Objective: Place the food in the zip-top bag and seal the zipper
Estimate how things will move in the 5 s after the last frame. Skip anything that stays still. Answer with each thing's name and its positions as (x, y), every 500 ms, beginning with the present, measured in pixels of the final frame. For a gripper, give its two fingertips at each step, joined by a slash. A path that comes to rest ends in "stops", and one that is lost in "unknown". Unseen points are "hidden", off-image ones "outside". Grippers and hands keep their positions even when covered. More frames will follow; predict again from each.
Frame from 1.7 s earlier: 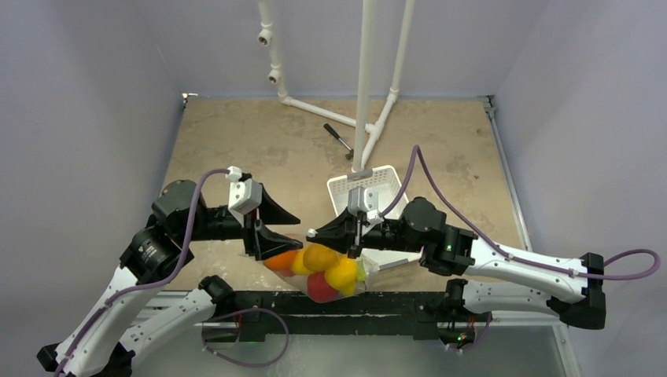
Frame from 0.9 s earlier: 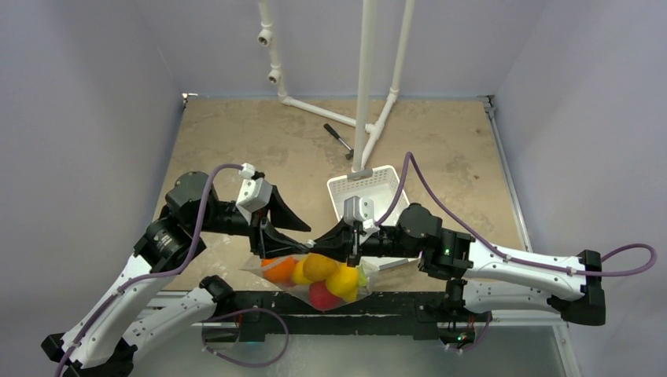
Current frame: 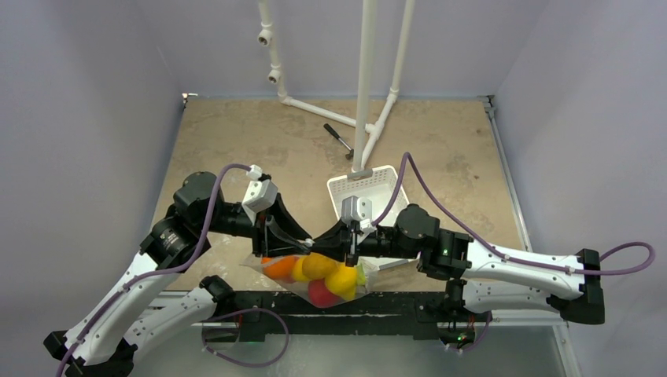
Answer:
clear zip-top bag of fruit: (311, 275) (311, 277) (312, 276) (314, 273) (313, 273) (310, 274) (305, 271) (300, 267) (296, 264) stops
robot's left gripper: (312, 243)/(311, 251) (312, 244)/(311, 249) (311, 244)/(311, 247) (311, 242)/(311, 243) (311, 241)/(311, 243) (310, 243)/(310, 245) (308, 242)/(308, 244) (303, 242)/(303, 244) (299, 236)/(299, 238) stops
robot's right gripper: (305, 248)/(305, 248) (305, 249)/(305, 249) (306, 248)/(306, 248) (312, 243)/(312, 243) (312, 253)/(314, 241) (305, 259)/(308, 240) (299, 256)/(302, 242) (294, 257)/(296, 243) (306, 251)/(310, 233) (329, 225)/(343, 214) (331, 215)/(349, 211)

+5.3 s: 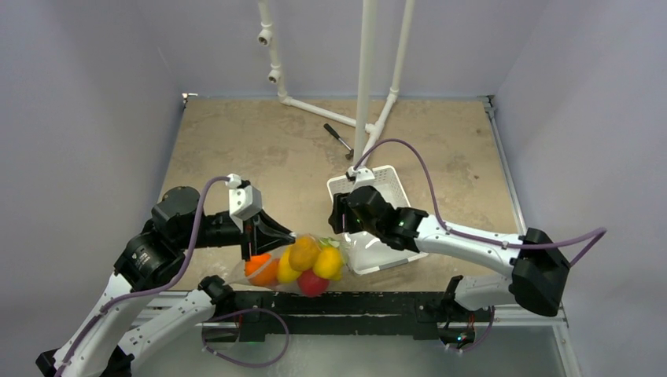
white plastic basket: (374, 219) (382, 216) (390, 212) (403, 206) (419, 192) stops
robot's left gripper: (295, 237)/(295, 239) (294, 239)/(295, 241) (294, 239)/(295, 241) (293, 240)/(294, 241) (297, 236)/(298, 238) (309, 231)/(310, 233) (317, 228)/(317, 229) (315, 231)/(315, 233) (312, 237)/(313, 238) stops
robot's right gripper: (330, 220)/(346, 216) (332, 219)/(341, 217) (344, 211)/(344, 211) (369, 191)/(369, 191) (386, 172)/(386, 172) (376, 159)/(388, 160) (365, 161)/(376, 151) (363, 193)/(368, 175) (338, 220)/(341, 198) (320, 241)/(320, 219) (310, 251)/(309, 232)

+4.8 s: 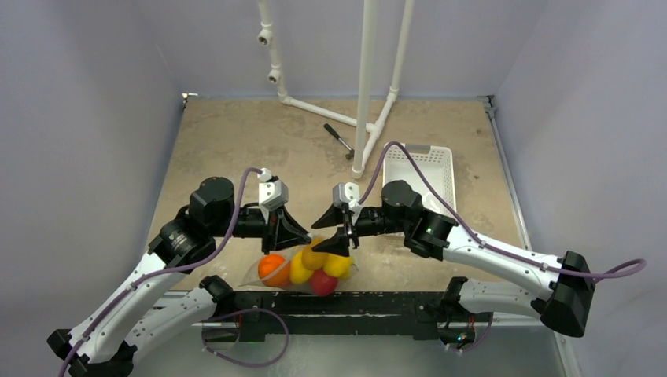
clear zip-top bag of fruit: (301, 265) (301, 265) (302, 267) (306, 267) (322, 263) (320, 263) (317, 264) (321, 262) (329, 258) (320, 257) (308, 257)
robot's right gripper: (313, 249)/(312, 230) (305, 253)/(304, 238) (302, 247)/(302, 246) (306, 242)/(306, 242) (313, 232)/(313, 232) (309, 245)/(311, 227) (303, 252)/(302, 240) (301, 247)/(301, 247) (312, 228)/(312, 228) (317, 222)/(317, 222) (317, 226)/(320, 212)

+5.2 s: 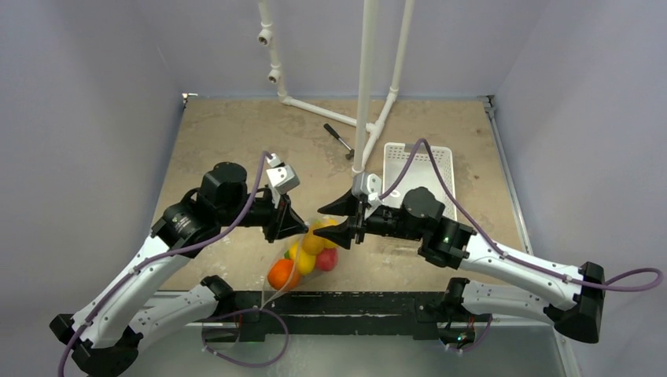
clear zip-top bag of fruit: (300, 258) (300, 261) (299, 266) (299, 266) (300, 264) (304, 254) (301, 243) (303, 243) (305, 244) (299, 241) (291, 239)
robot's left gripper: (308, 228)/(308, 229) (309, 235)/(310, 236) (309, 242)/(309, 243) (309, 243)/(309, 244) (307, 242)/(307, 242) (305, 231)/(306, 232) (294, 230)/(294, 231) (295, 231)/(296, 231) (316, 226)/(316, 226) (303, 216)/(303, 216) (290, 218)/(290, 218)
robot's right gripper: (315, 231)/(318, 212) (313, 230)/(316, 210) (314, 238)/(313, 225) (313, 238)/(312, 233) (310, 236)/(310, 236) (315, 216)/(315, 216) (321, 202)/(321, 202) (322, 209)/(322, 209) (322, 209)/(322, 209) (332, 201)/(332, 201) (338, 198)/(338, 198)

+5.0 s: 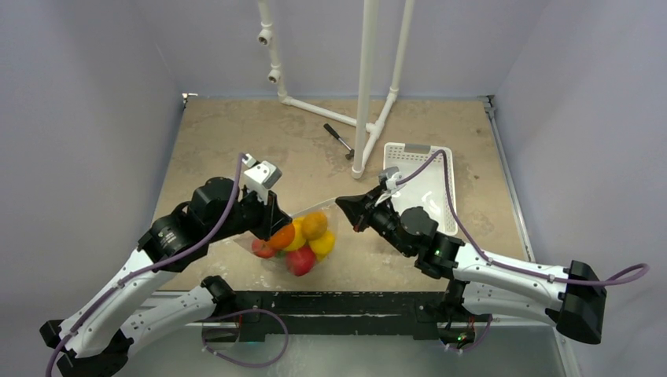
clear zip-top bag of fruit: (291, 238) (275, 240) (285, 243) (292, 253) (294, 260) (294, 258) (296, 257) (297, 258) (297, 257) (299, 254) (301, 252)
robot's left gripper: (289, 218)/(290, 218) (271, 220)/(272, 221) (281, 227)/(281, 228) (290, 234)/(291, 235) (293, 237)/(293, 238) (293, 236)/(294, 237) (295, 234)/(296, 236) (295, 229)/(300, 237) (294, 229)/(297, 235) stops
robot's right gripper: (339, 198)/(339, 198) (358, 182)/(358, 182) (339, 193)/(352, 176) (314, 215)/(320, 189) (308, 236)/(307, 214) (305, 233)/(305, 233) stops

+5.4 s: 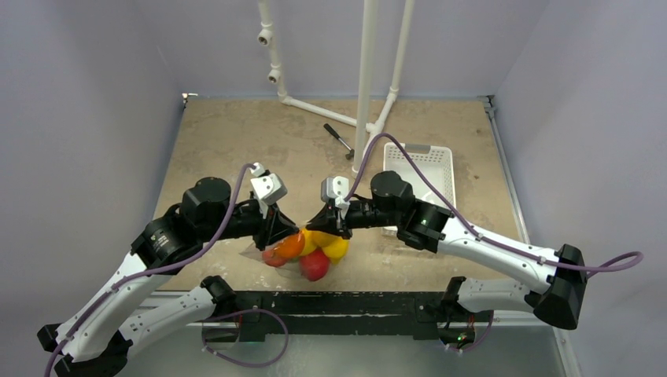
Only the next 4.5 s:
clear zip-top bag of fruit: (302, 250) (307, 239) (303, 231) (307, 223) (308, 220) (323, 203) (323, 222) (320, 230) (317, 238) (314, 245)
robot's left gripper: (298, 228)/(299, 229) (295, 224)/(295, 225) (289, 222)/(289, 223) (277, 228)/(278, 229) (272, 224)/(274, 226) (273, 209)/(284, 221) (289, 201)/(300, 219) (302, 200)/(313, 224) (313, 214)/(317, 224) (317, 218)/(317, 218)
robot's right gripper: (307, 226)/(307, 226) (307, 212)/(307, 212) (306, 205)/(306, 205) (315, 194)/(315, 194) (318, 192)/(318, 192) (327, 190)/(327, 190) (322, 203)/(322, 203) (317, 212)/(317, 212) stops

